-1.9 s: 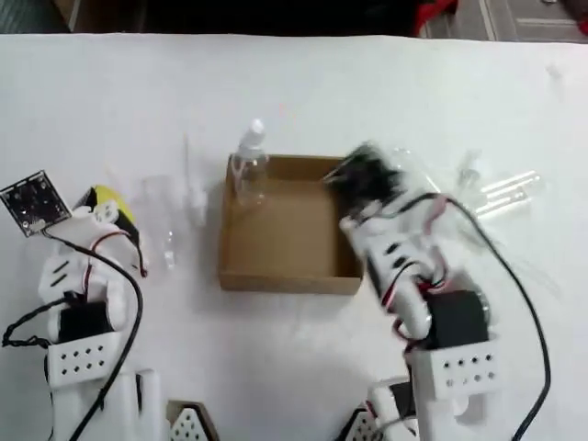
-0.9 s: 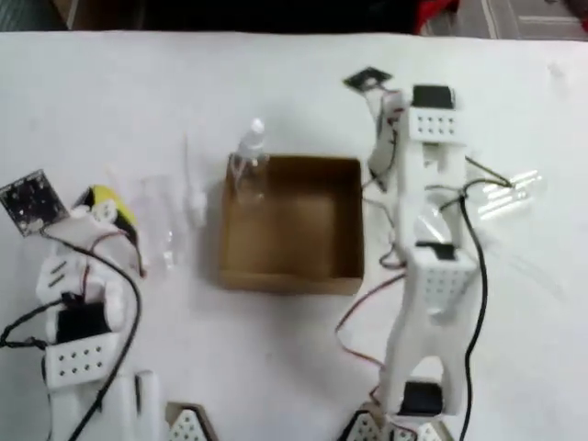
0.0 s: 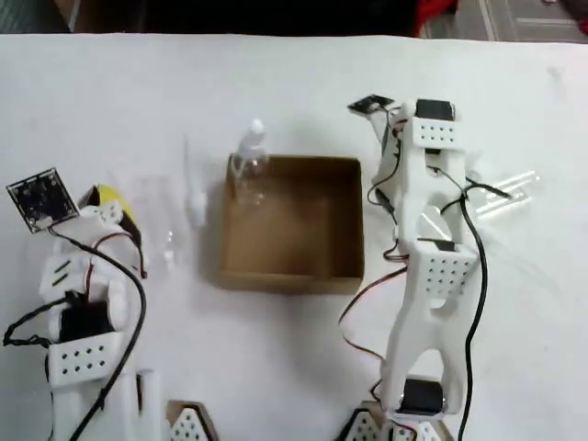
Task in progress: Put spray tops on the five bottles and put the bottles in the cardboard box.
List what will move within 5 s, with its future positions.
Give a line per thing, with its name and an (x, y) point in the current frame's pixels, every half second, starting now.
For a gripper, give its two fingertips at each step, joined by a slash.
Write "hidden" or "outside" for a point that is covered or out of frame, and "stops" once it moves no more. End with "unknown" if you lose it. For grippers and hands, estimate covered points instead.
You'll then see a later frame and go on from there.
clear plastic bottle: (417, 209) (424, 195) hidden hidden (314, 158) (307, 166) (297, 173) (296, 171) (299, 172) (301, 173) (304, 173)
right gripper: (393, 213)/(424, 192) (395, 186)/(424, 169) (401, 147)/(430, 134) (349, 131)/(377, 119) (283, 121)/(308, 109) (285, 135)/(305, 126) (279, 146)/(298, 139) (276, 143)/(297, 134) (275, 142)/(301, 130) (275, 141)/(306, 126) (295, 124)/(331, 108)

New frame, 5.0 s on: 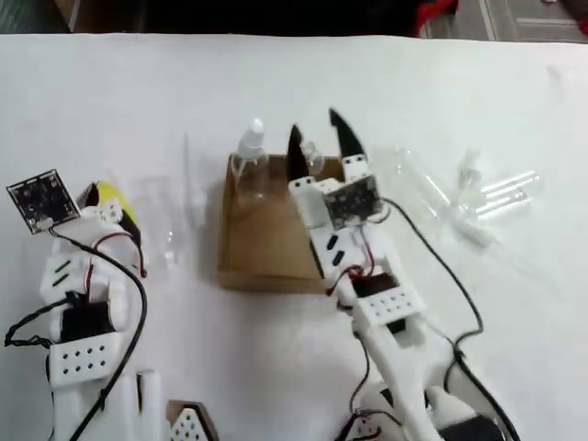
right gripper: (295, 124)/(331, 108) (338, 164)/(358, 156) (323, 191)/(336, 186) (312, 195)/(323, 189) (390, 175)/(404, 169) (461, 215)/(480, 216) (487, 227)/(510, 232) (485, 220)/(508, 226) (482, 213)/(506, 220) (484, 213)/(507, 220) (498, 221)/(521, 229)

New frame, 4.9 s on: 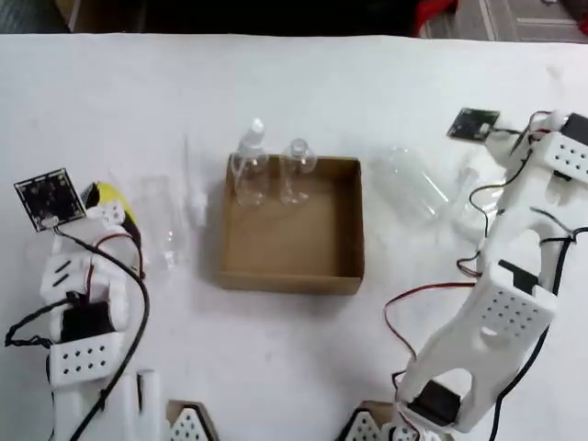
white spray top with tube: (496, 248) hidden hidden hidden hidden hidden hidden hidden hidden (437, 179) (429, 191)
left gripper: (94, 183)/(98, 181) (94, 183)/(98, 181) (98, 184)/(103, 182) (103, 185)/(108, 184) (107, 186)/(112, 185) (107, 186)/(112, 185) (106, 184)/(112, 182) stops
right gripper: (501, 219)/(524, 227) (487, 232)/(509, 239) (483, 233)/(503, 235) (480, 235)/(497, 230) (477, 237)/(492, 227) (479, 239)/(491, 229) (505, 198)/(518, 192) (531, 156)/(546, 154) (522, 96)/(547, 98) (428, 143)/(460, 130) (403, 172)/(437, 157)

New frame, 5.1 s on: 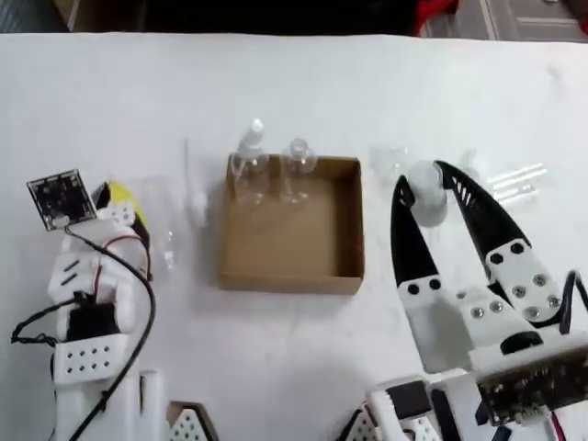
white spray top with tube: (427, 194) (429, 145) (384, 121) (339, 96) (316, 91) (307, 99) (300, 105) hidden hidden hidden (300, 151)
right gripper: (402, 175)/(436, 162) (410, 127)/(443, 117) (367, 103)/(397, 93) (323, 80)/(350, 70) (300, 75)/(325, 65) (291, 82)/(314, 72) (284, 87)/(307, 77) (287, 85)/(318, 72) (290, 83)/(328, 67) (322, 106)/(357, 93) (397, 167)/(414, 164)

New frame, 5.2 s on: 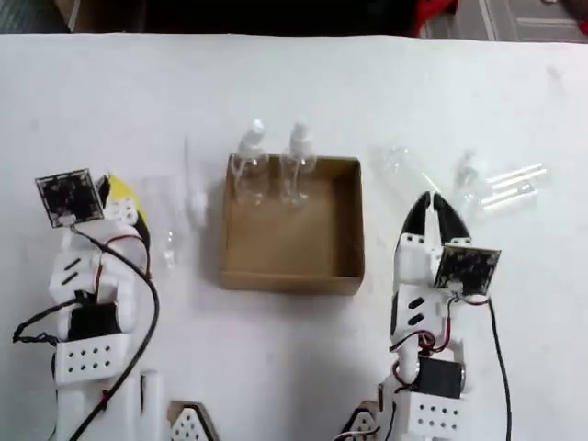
clear plastic bottle: (161, 220) (161, 220) (161, 220) (161, 220) (161, 220) (143, 228) (131, 233) stops
white spray top with tube: (132, 232) (132, 232) (132, 232) (132, 232) hidden (103, 252) (97, 256) (87, 263) (77, 271) stops
left gripper: (105, 175)/(110, 174) (100, 181)/(107, 180) (92, 188)/(103, 188) (114, 171)/(135, 174) (139, 170)/(168, 170) (120, 192)/(149, 189) (111, 207)/(137, 210) (130, 212)/(152, 227) (149, 218)/(168, 245) (163, 222)/(180, 252) (176, 225)/(191, 256)
right gripper: (427, 191)/(436, 193) (429, 197)/(437, 198) (426, 200)/(434, 202) stops

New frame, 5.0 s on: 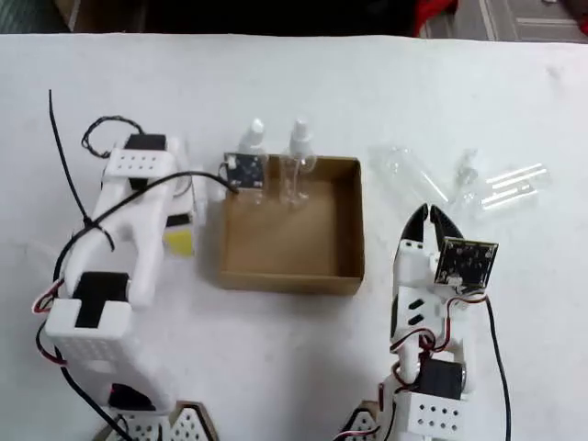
clear plastic bottle: (129, 233) (129, 233) (129, 233) hidden hidden hidden hidden (255, 200) (258, 207) (260, 214) (256, 217)
left gripper: (176, 225)/(191, 256) (172, 223)/(186, 246) (172, 228)/(184, 249) (169, 222)/(180, 242) (162, 207)/(171, 224) (210, 186)/(225, 200) (234, 178)/(252, 187) (251, 174)/(272, 177) (257, 183)/(278, 185) (258, 195)/(280, 198) (254, 201)/(278, 206)

